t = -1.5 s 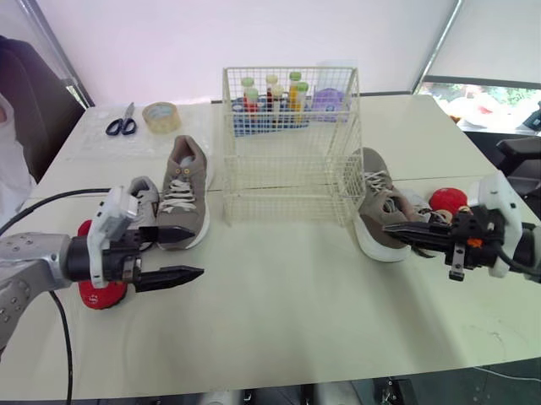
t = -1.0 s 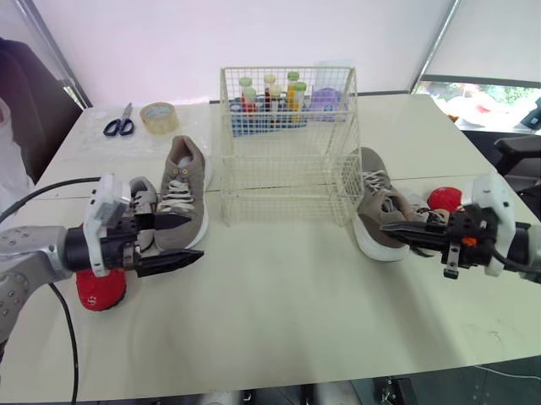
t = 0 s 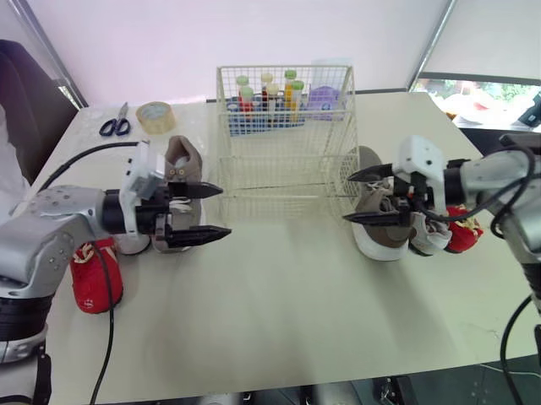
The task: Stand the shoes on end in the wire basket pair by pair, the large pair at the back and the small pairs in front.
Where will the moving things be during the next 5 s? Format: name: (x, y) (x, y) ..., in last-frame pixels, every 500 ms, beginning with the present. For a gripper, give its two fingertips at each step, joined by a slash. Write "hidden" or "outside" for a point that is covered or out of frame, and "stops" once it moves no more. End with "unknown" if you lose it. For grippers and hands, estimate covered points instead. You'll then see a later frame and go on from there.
white wire basket: (287, 147) (289, 146) (290, 146) (289, 149) (285, 158) (281, 168) (280, 170) (281, 170) (279, 170) (273, 170) (273, 170)
small white shoe: (425, 223) (425, 223) (425, 223) (425, 223) (425, 223) (425, 223) (425, 223) (424, 222) (417, 220) (408, 216) (409, 213)
left gripper: (224, 191)/(232, 230) (226, 188)/(236, 227) (227, 186)/(240, 224) (228, 182)/(242, 220) (226, 175)/(241, 212) (224, 168)/(240, 205) (226, 175)/(241, 212) (234, 178)/(247, 215) stops
right gripper: (347, 178)/(342, 217) (339, 189)/(336, 216) (332, 201)/(329, 215) (327, 210)/(326, 219) (326, 217)/(326, 231) (325, 223)/(326, 242) (363, 188)/(356, 230) (426, 186)/(401, 208) (413, 208)/(391, 211) (402, 204)/(377, 210) (393, 202)/(365, 219)

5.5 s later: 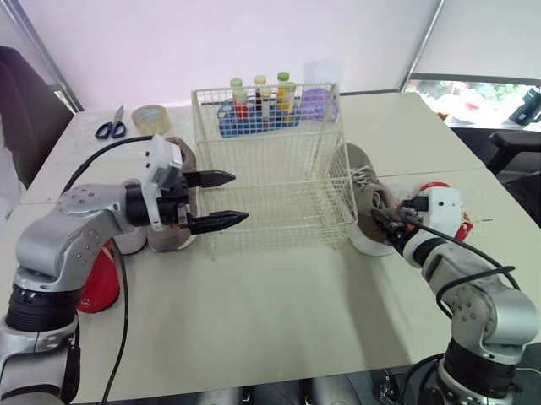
large grey sneaker: (368, 201) (370, 202) (427, 96) (341, 78) (304, 85) (289, 93) (286, 96) (290, 79) (296, 58) (300, 57) (292, 70)
left gripper: (237, 177)/(249, 214) (236, 178)/(249, 215) (241, 159)/(254, 195) (209, 99)/(218, 118) (204, 93)/(214, 109) (207, 102)/(219, 119) (208, 102)/(219, 117) (216, 108)/(227, 120) (231, 100)/(241, 107) (242, 111)/(252, 116) (238, 121)/(247, 127)
right gripper: (388, 206)/(371, 210) (385, 208)/(380, 212) (464, 112)/(456, 117) (412, 76)/(403, 92) (378, 76)/(371, 96) (357, 82)/(353, 102) (350, 85)/(347, 104) (416, 34)/(382, 101) (382, 62)/(363, 83) (353, 55)/(345, 43) (344, 40)/(337, 30)

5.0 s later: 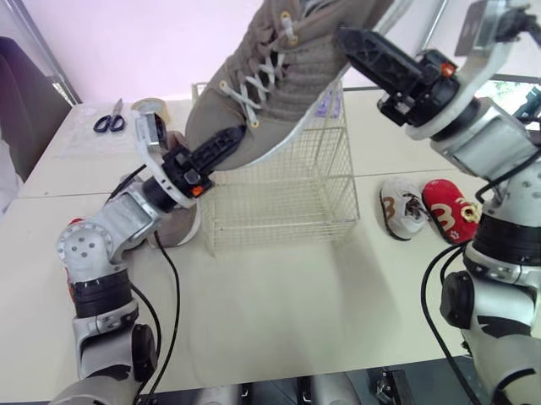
white wire basket: (276, 169) (276, 169) (275, 165) (275, 165) (276, 165) (279, 165) (278, 165) (279, 165) (282, 164) (284, 163) (287, 162)
large grey sneaker: (292, 70) (286, 70) (333, 27) (338, 27) (319, 65) (317, 88) (316, 94) (314, 101) (317, 101) (320, 101) (323, 100)
large grey sneaker: (175, 192) (175, 192) (172, 191) (172, 191) (172, 191) (172, 191) (172, 191) (173, 190) (175, 188) (178, 186) (178, 148)
left gripper: (238, 121)/(247, 127) (238, 134)/(248, 141) (224, 160)/(232, 173) (230, 167)/(239, 185) (232, 167)/(243, 185) (231, 164)/(243, 182) (234, 164)/(247, 183) (227, 162)/(240, 180) (201, 151)/(212, 166) (175, 141)/(183, 152) (171, 102)/(178, 117)
right gripper: (344, 40)/(337, 30) (331, 46)/(325, 35) (386, 0)/(380, 0) (364, 4)/(355, 12) (337, 32)/(330, 71) (332, 71)/(328, 108) (357, 46)/(350, 99) (385, 15)/(368, 76) (362, 50)/(346, 116) (339, 84)/(324, 155) (338, 87)/(323, 157)

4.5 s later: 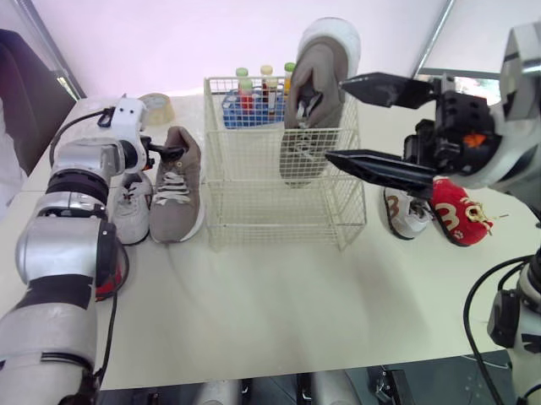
large grey sneaker: (178, 186) (178, 148) (178, 110) (186, 55) (228, 12) (271, 33) (267, 62) (264, 90) (264, 97) stops
left gripper: (175, 141)/(183, 152) (171, 102)/(178, 117) (167, 64)/(172, 83) (165, 40)/(168, 62) outside (240, 7)/(266, 11) (228, 25)/(264, 40) (216, 44)/(262, 69) (224, 72)/(260, 100) (236, 102)/(257, 132) (248, 133)/(254, 165)
right gripper: (339, 84)/(324, 155) (338, 87)/(323, 157) (338, 90)/(322, 158) (337, 94)/(320, 159) (334, 96)/(314, 159) (332, 96)/(309, 161) (334, 100)/(311, 164) (336, 105)/(314, 167) (362, 128)/(342, 174) (394, 157)/(376, 182) (426, 186)/(410, 190)

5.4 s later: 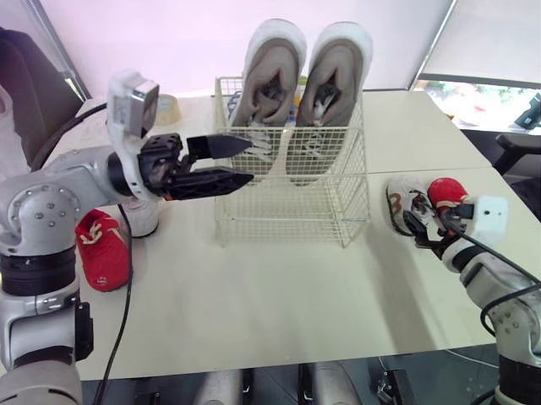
small white shoe: (410, 205) (408, 206) (406, 203) (369, 152) (333, 101) (287, 127) (281, 133) (281, 103) (310, 72) (321, 77) (322, 82)
left gripper: (253, 143)/(255, 176) (254, 154)/(257, 187) (249, 157)/(254, 190) (243, 133)/(244, 161) (237, 109)/(234, 132) (238, 109)/(241, 140) (239, 125)/(247, 138) (239, 112)/(248, 121) (264, 95)/(273, 100) (274, 104)/(283, 108) (270, 114)/(279, 118)
right gripper: (425, 200)/(404, 212) (420, 201)/(399, 213) (418, 205)/(410, 212) (401, 152)/(392, 167) (385, 100)/(375, 122) (331, 121)/(336, 146) (322, 124)/(325, 152) (402, 57)/(387, 82) (348, 91)/(336, 84) (336, 78)/(324, 69) (331, 81)/(321, 77)

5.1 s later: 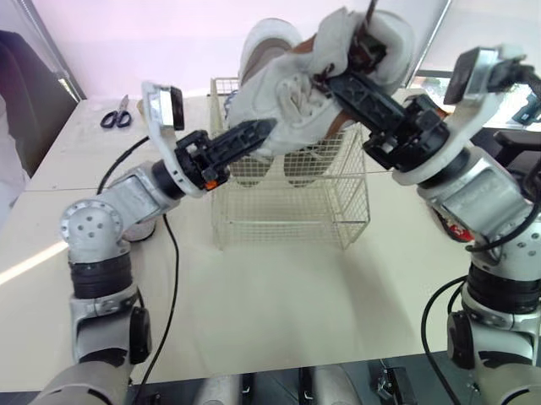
small white shoe: (321, 83) (355, 78) (339, 115) (333, 123) (326, 145) (324, 152) (324, 154) (324, 156) (324, 157) (325, 157) (330, 156)
small white shoe: (137, 204) (134, 206) (130, 207) (129, 208) (129, 208) (129, 208) (129, 208) (129, 208) (129, 208) (130, 189) (144, 114)
left gripper: (269, 116)/(277, 121) (229, 159)/(238, 177) (235, 164)/(246, 186) (237, 166)/(249, 188) (237, 165)/(250, 187) (222, 163)/(234, 184) (182, 165)/(191, 178) (143, 167)/(149, 173) (133, 176)/(135, 182) (134, 164)/(131, 177) (136, 85)/(138, 103)
right gripper: (330, 83)/(321, 79) (356, 70)/(348, 81) (352, 88)/(348, 117) (346, 102)/(343, 130) (335, 130)/(332, 164) (328, 136)/(325, 188) (322, 138)/(320, 197) (316, 140)/(315, 206) (317, 142)/(316, 210) (313, 138)/(316, 210) (320, 133)/(318, 202)

